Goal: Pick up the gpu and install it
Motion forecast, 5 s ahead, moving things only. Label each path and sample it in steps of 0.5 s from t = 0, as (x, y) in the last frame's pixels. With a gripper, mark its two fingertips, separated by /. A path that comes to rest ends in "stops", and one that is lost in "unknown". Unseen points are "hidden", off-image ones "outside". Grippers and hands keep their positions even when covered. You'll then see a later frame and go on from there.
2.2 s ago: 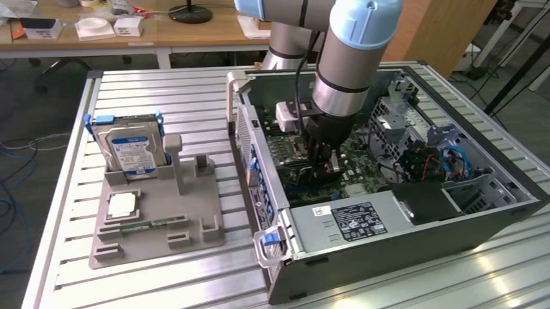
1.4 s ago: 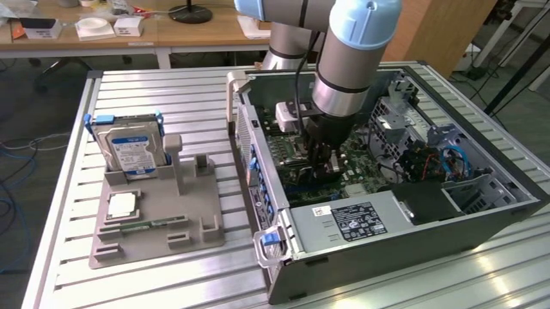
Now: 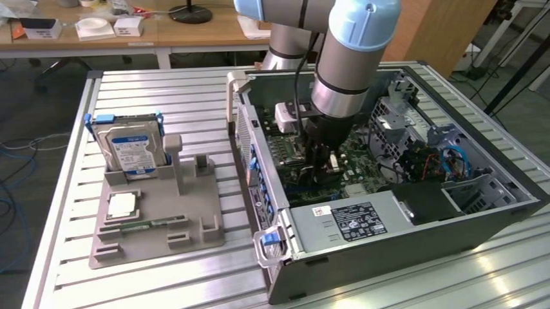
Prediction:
gripper: (308, 171)/(313, 184) (308, 168)/(315, 185) (309, 163)/(316, 180) (311, 157)/(318, 175) (311, 157)/(318, 174) (312, 161)/(316, 170) (314, 165)/(314, 166) stops

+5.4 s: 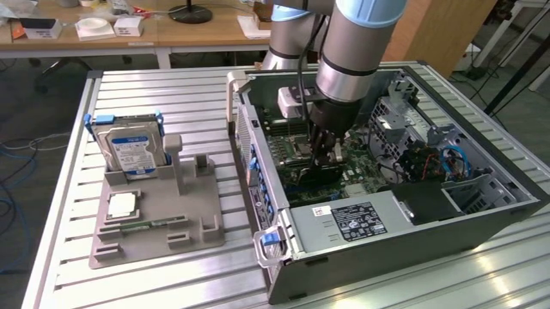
gripper: (314, 168)/(314, 168) (315, 166)/(315, 167) (315, 161)/(315, 161) (310, 159)/(310, 160) (302, 160)/(302, 160) (294, 161)/(294, 161) (286, 162)/(286, 162) (280, 163)/(280, 163) (277, 163)/(277, 163) stops

